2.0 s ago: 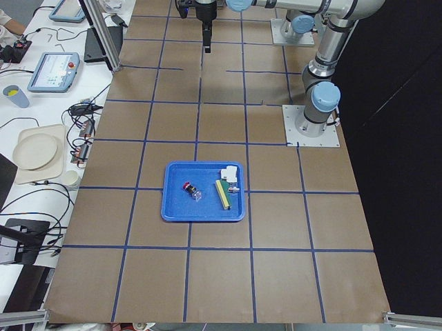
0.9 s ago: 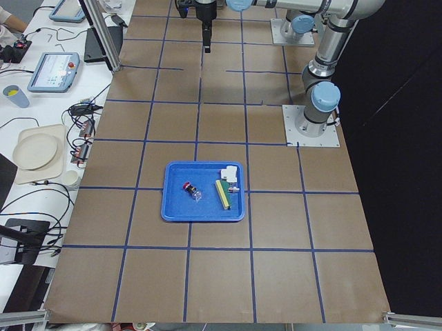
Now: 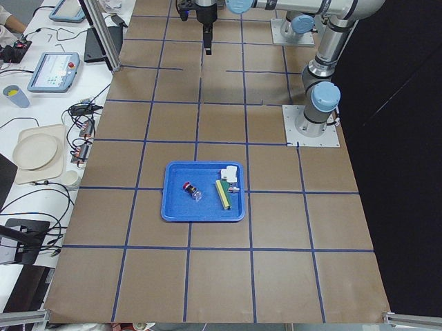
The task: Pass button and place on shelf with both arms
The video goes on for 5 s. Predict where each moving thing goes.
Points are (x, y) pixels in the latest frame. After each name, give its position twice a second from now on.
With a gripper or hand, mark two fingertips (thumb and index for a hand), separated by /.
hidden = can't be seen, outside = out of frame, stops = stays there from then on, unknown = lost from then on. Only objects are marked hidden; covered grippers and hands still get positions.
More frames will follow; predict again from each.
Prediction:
human hand: (21, 34)/(25, 34) (16, 31)/(20, 30) (11, 27)/(15, 25) (8, 24)/(11, 20) (19, 36)/(23, 37) stops
robot's left gripper: (209, 56)/(209, 43) (209, 57)/(210, 44) (210, 92)/(210, 77) (207, 148)/(211, 130) (196, 182)/(207, 165) (190, 193)/(203, 177) (190, 195)/(203, 179) (193, 200)/(205, 184) (195, 199)/(206, 184) (194, 199)/(205, 186) (194, 195)/(199, 190)
robot's right gripper: outside outside outside outside outside outside outside outside outside outside/(231, 0) outside

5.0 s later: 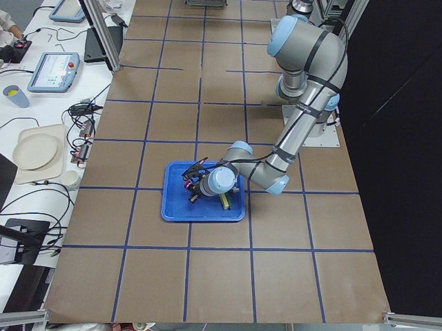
red push button: (192, 190) (191, 172) (197, 130) (209, 69) (219, 36) (226, 22) (229, 17) (231, 14) stops
robot's left gripper: (194, 195)/(199, 190) (192, 184)/(197, 178) (197, 125)/(203, 121) (205, 70)/(212, 69) (214, 37)/(221, 37) (223, 22)/(230, 22) (227, 18)/(233, 18) stops
robot's right gripper: outside outside outside outside outside outside/(230, 0) outside/(231, 1) (216, 3)/(235, 3) (220, 5)/(239, 5) (221, 5)/(240, 5) (224, 8)/(242, 7)

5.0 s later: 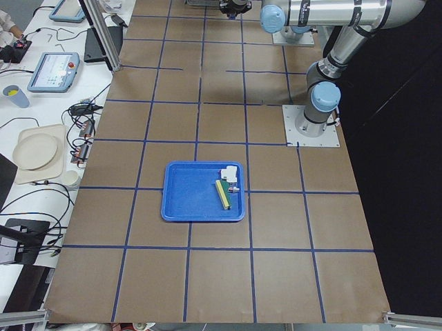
robot's left gripper: (227, 17)/(234, 16) (227, 16)/(234, 16) (228, 16)/(234, 16) (227, 15)/(234, 15) (222, 15)/(238, 15) (221, 17)/(240, 16) (216, 36)/(234, 31) (214, 67)/(226, 55) (191, 75)/(199, 61) (194, 65)/(196, 50) (208, 66)/(208, 52)
robot's right gripper: (224, 8)/(242, 7) (224, 8)/(243, 7) (227, 9)/(240, 8) (228, 8)/(238, 8) (228, 8)/(237, 8) (227, 6)/(235, 6) outside outside outside outside outside

